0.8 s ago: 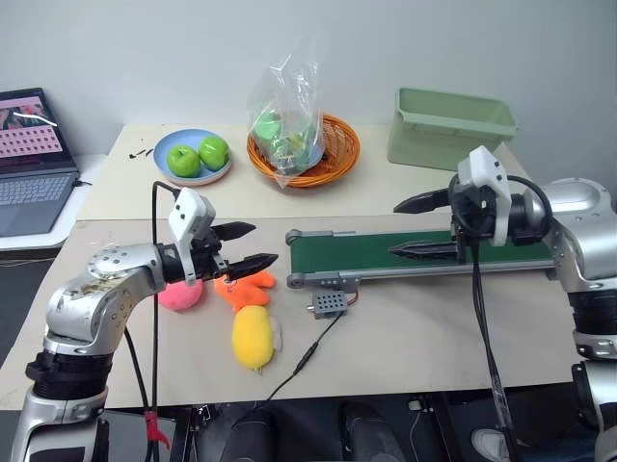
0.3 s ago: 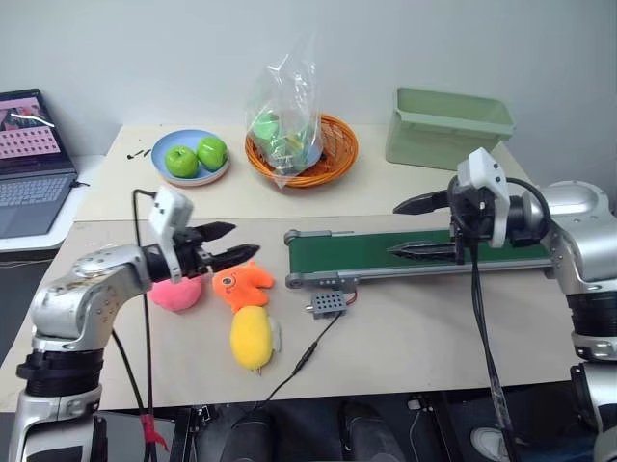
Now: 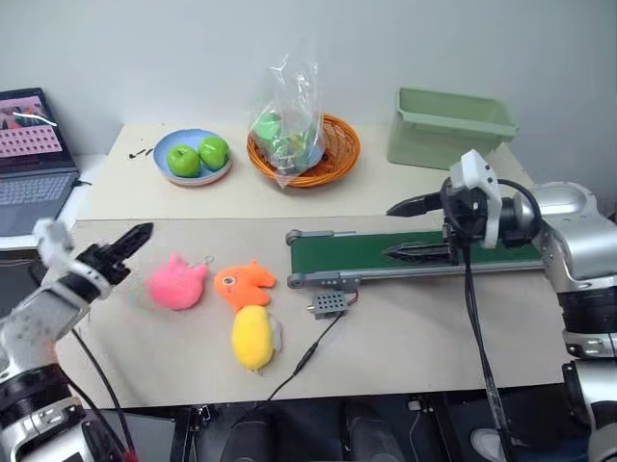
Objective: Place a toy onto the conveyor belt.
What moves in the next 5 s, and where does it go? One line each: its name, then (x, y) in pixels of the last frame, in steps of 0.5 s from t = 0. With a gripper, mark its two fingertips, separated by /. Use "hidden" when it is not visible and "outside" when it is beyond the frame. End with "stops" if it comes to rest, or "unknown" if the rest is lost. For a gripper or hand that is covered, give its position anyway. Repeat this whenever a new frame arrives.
pink plush toy: (177, 284) (177, 284) (177, 284) (186, 285) (212, 195) (286, 200) (321, 217) (343, 229) (365, 242) (414, 238) (465, 235)
left gripper: (152, 223)/(150, 234) (131, 278)/(138, 305) (162, 275)/(163, 305) (177, 282)/(175, 295) (209, 196)/(205, 208) (285, 200)/(280, 208) (302, 212)/(301, 229) (301, 220)/(305, 249) (300, 227)/(309, 269) (274, 217)/(294, 252) (265, 206)/(288, 238)
right gripper: (386, 214)/(381, 252) (373, 225)/(373, 266) (373, 224)/(373, 265) (381, 223)/(379, 265) (380, 222)/(377, 262) (383, 225)/(380, 266) (387, 226)/(384, 266) (391, 226)/(387, 265) (395, 225)/(390, 265) (389, 216)/(383, 256) (382, 210)/(378, 250)

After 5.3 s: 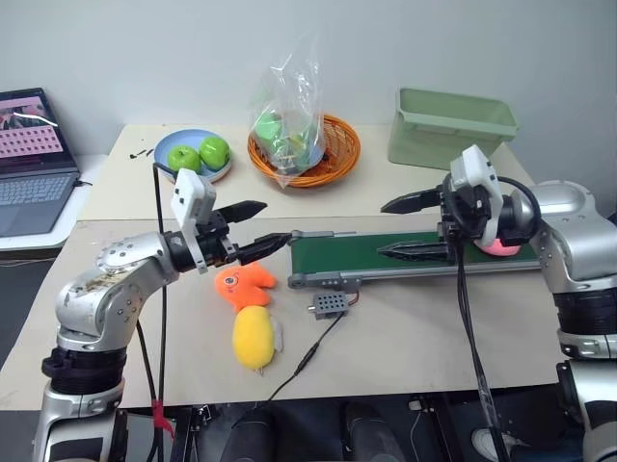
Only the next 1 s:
pink plush toy: (498, 234) hidden (598, 225)

